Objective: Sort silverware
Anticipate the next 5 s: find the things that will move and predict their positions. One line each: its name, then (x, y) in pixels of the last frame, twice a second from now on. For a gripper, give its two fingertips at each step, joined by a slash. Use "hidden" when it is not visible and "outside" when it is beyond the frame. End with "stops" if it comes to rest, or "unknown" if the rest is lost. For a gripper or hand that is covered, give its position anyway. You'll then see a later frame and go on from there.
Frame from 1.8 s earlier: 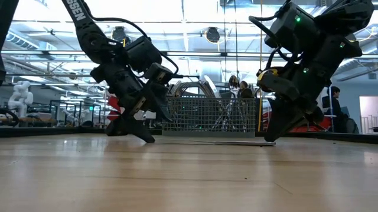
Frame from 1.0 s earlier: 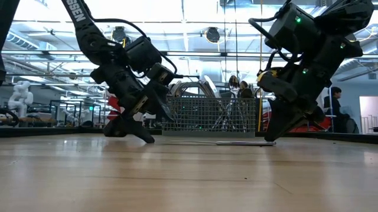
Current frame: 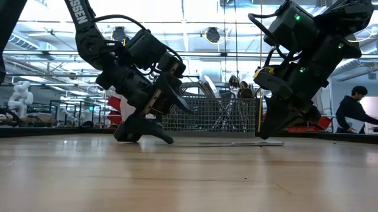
robot's left gripper: (160, 158)/(181, 132) (171, 149)/(185, 130) (176, 141)/(188, 121) (175, 137)/(186, 116) (174, 136)/(181, 116) (174, 146)/(172, 142) (178, 161)/(176, 165) (182, 170)/(181, 171) (183, 158)/(183, 158) (186, 146)/(186, 146) (186, 146)/(186, 146)
robot's right gripper: (262, 136)/(262, 136) (255, 121)/(255, 121) (276, 135)/(276, 135) (280, 144)/(280, 144) (278, 147)/(278, 147) (276, 146)/(276, 146) (272, 145)/(272, 145) (272, 145)/(272, 145) (238, 106)/(238, 106) (253, 118)/(253, 119) (269, 131)/(268, 131)

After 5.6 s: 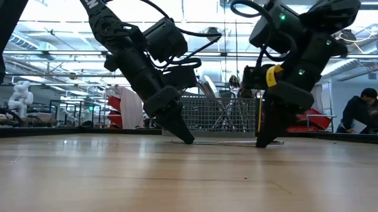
silver table knife: (226, 143) (226, 141) (226, 139) (227, 139) (227, 139) (227, 139) (222, 125) (215, 103) (209, 79) (202, 59) (201, 64)
robot's left gripper: (186, 146)/(186, 146) (194, 124)/(194, 124) (188, 88)/(189, 87) (185, 129)/(185, 127) (191, 121)/(188, 118) (191, 149)/(188, 150) (187, 143)/(187, 143) (189, 109)/(189, 109) (185, 81)/(185, 81) (183, 51)/(183, 51) (185, 55)/(184, 55)
robot's right gripper: (268, 162)/(268, 159) (269, 159)/(269, 158) (259, 139)/(259, 139) (258, 138)/(258, 138) (259, 138)/(259, 138) (259, 138)/(259, 138) (255, 126)/(255, 126) (244, 80)/(244, 81) (242, 55)/(244, 58) (262, 31)/(264, 33) (267, 32)/(270, 33)

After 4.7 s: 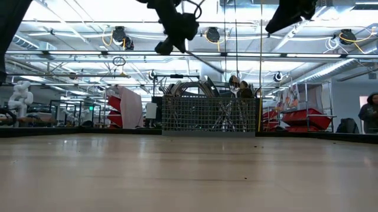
silver table knife: (201, 59) (201, 67) (206, 82) (211, 90) (217, 97) (220, 101) stops
robot's left gripper: (183, 50)/(183, 50) (187, 57)/(186, 57) (190, 66)/(190, 66) (200, 72)/(199, 73) (206, 78)/(205, 79) (207, 74)/(205, 76) (204, 65)/(202, 67) (202, 71)/(198, 74) (205, 40)/(202, 49) outside outside
robot's right gripper: (266, 30)/(269, 32) (268, 32)/(270, 34) (268, 33)/(271, 34) (268, 33)/(271, 34) (269, 33)/(271, 35) (269, 33)/(271, 35) (266, 30)/(268, 32) (266, 30)/(268, 32) (264, 13)/(266, 16) outside (332, 4)/(329, 12)

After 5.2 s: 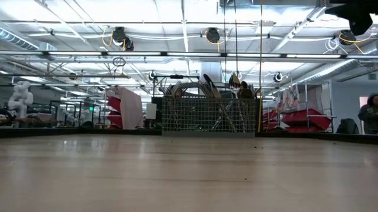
robot's left gripper: outside outside (96, 20)/(86, 5) (98, 29)/(88, 15) stops
robot's right gripper: (327, 2)/(324, 11) (307, 21)/(304, 29) (298, 35)/(294, 43) (294, 51)/(292, 57) stops

